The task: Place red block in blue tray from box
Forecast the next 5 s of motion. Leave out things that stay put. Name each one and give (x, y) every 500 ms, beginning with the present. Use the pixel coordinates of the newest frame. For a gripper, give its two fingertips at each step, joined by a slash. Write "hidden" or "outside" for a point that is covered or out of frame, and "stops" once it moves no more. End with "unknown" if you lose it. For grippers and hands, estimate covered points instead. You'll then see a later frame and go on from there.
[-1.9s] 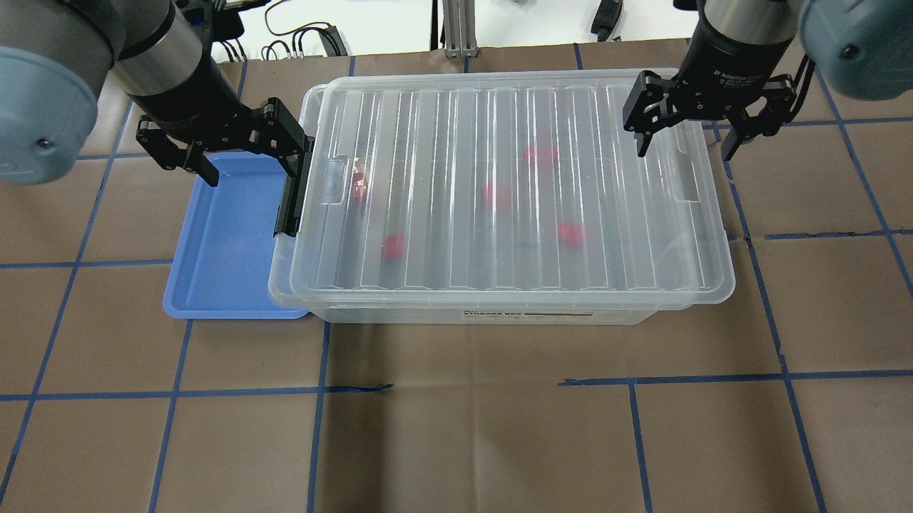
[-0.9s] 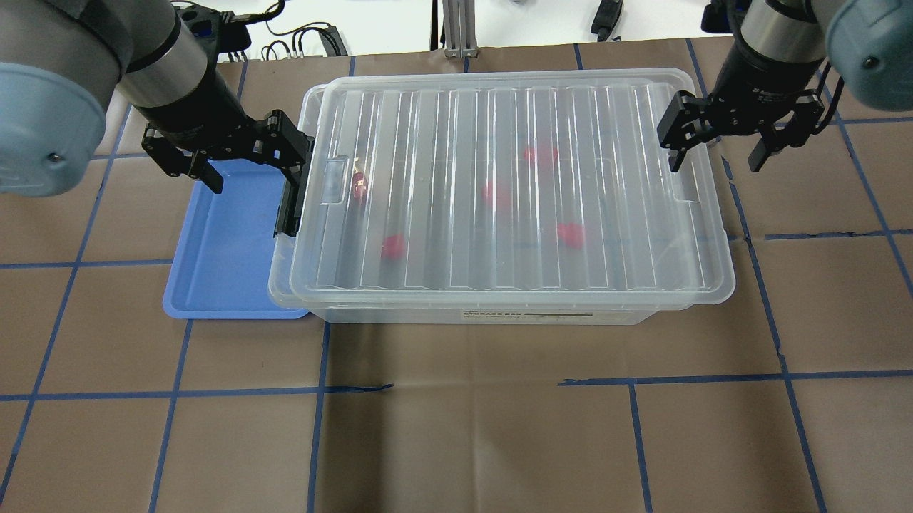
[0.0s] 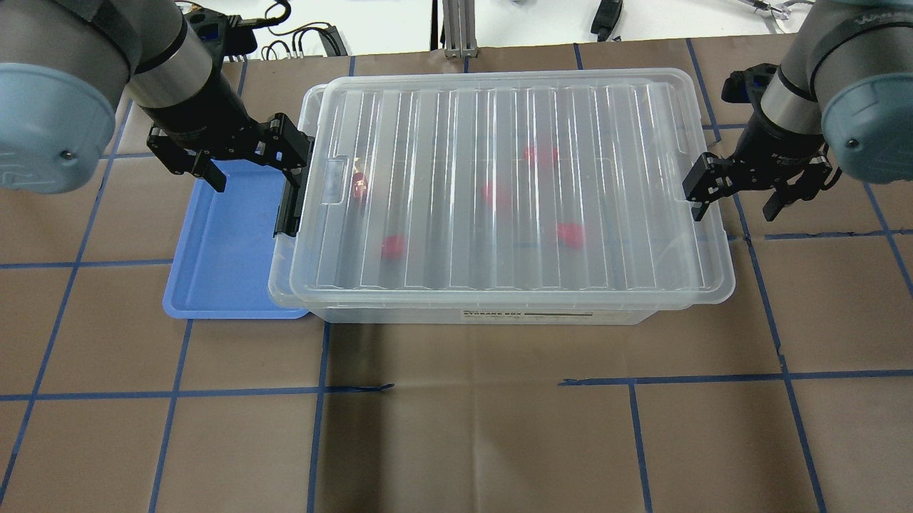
clear plastic box lid: (509, 182) (516, 182) (535, 182) (580, 186) (625, 191) (653, 195) (665, 195) stops
robot's left gripper: (227, 186)/(296, 182) (228, 185)/(296, 183) (229, 182)/(296, 184) (241, 174)/(293, 199) (262, 171)/(285, 214) (292, 163)/(297, 212) (339, 157)/(341, 205) (361, 170)/(360, 215) (393, 196)/(391, 239) (397, 213)/(395, 256) (396, 227)/(395, 267)
robot's right gripper: (698, 216)/(764, 216) (716, 218)/(780, 216) (737, 220)/(800, 215) (777, 214)/(838, 206) (833, 210)/(899, 197) (869, 218)/outside (887, 223)/outside (895, 217)/outside (882, 181)/outside (772, 142)/(858, 150) (670, 144)/(752, 156)

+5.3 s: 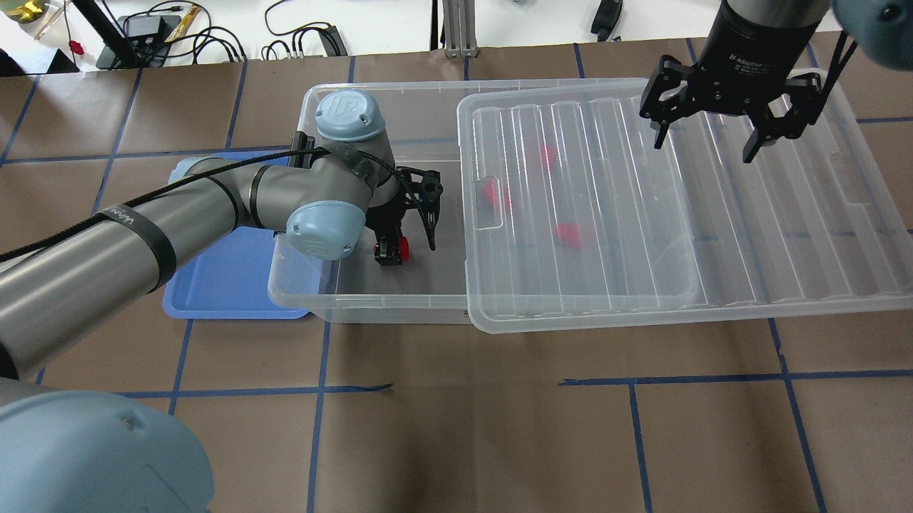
clear plastic box lid: (669, 195) (669, 195) (669, 195) (669, 195) (669, 195) (670, 195) (672, 195) (672, 195) (668, 193) (660, 190) (646, 186)
red block: (392, 249) (349, 218) (307, 187) (267, 171) (238, 196) (233, 214) (248, 228) (253, 235) stops
robot's left gripper: (396, 235)/(395, 266) (393, 233)/(393, 250) (355, 185)/(356, 203) (248, 159)/(248, 179) (220, 190)/(215, 207) (241, 212)/(236, 228) (253, 223)/(249, 238) (254, 209)/(245, 241) (236, 183)/(232, 222) (204, 138)/(204, 186) (159, 140)/(188, 180)
robot's right gripper: (660, 145)/(741, 158) (658, 146)/(739, 158) (648, 146)/(727, 155) (671, 146)/(750, 150) (807, 154)/(881, 155) outside outside outside outside (903, 275)/outside (882, 269)/outside

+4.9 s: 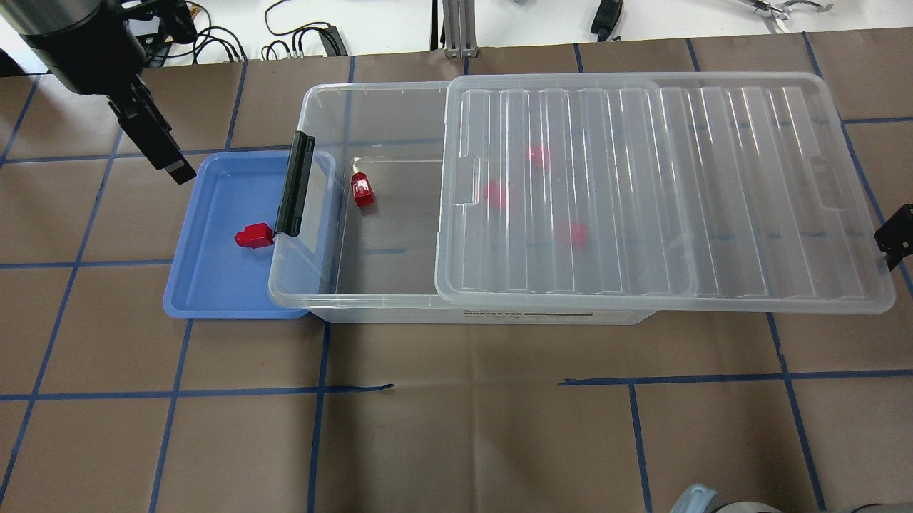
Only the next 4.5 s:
clear plastic box lid: (649, 187) (625, 181) (595, 180) (555, 181) (516, 181) (502, 181) stops
robot's left gripper: (164, 138)/(189, 179) (162, 165)/(219, 190) (185, 186)/(256, 191) (190, 193)/(267, 184) (198, 186)/(273, 176) (199, 186)/(273, 176) (198, 185)/(273, 175) (195, 180)/(270, 170) stops
robot's right gripper: (884, 270)/outside (859, 259)/outside (827, 250)/(898, 249) (782, 237)/(850, 232) (736, 229)/(802, 226) (723, 220)/(789, 218) (745, 160)/(822, 160) (669, 126)/(749, 134) (630, 148)/(710, 153) (624, 163)/(704, 166)

